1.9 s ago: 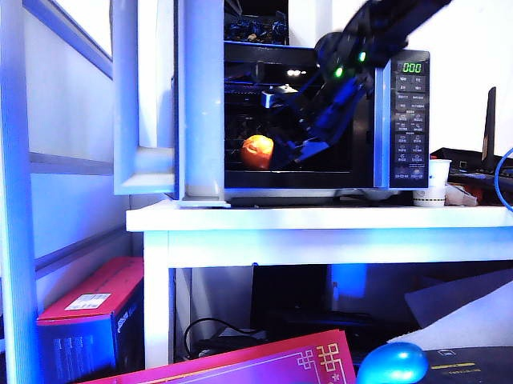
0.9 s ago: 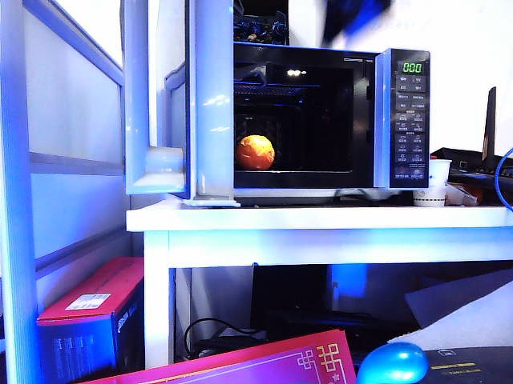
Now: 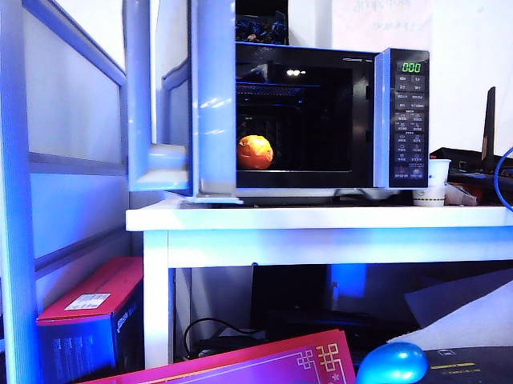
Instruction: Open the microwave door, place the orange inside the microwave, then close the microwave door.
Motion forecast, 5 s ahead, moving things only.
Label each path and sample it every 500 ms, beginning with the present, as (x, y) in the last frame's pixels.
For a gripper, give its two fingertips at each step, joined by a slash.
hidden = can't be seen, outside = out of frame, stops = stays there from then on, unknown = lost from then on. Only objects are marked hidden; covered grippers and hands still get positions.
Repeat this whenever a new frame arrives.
black microwave door: (189, 97) (197, 97) (197, 97) (201, 97) (233, 96) (289, 100) (280, 111) (282, 110) (280, 112) stops
robot's left gripper: outside outside outside outside (185, 4)/(185, 4) outside outside outside outside outside outside
robot's right gripper: outside outside outside outside outside outside (290, 15)/(291, 15) (296, 70)/(297, 70) (314, 60)/(315, 59) (314, 66)/(316, 66) outside

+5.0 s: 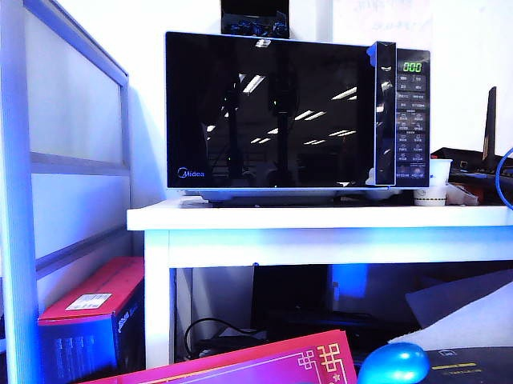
robot's left gripper: outside outside outside outside outside outside (58, 23)/(58, 23) (54, 119)/(54, 119) (55, 137)/(55, 137) (12, 103)/(12, 103) outside

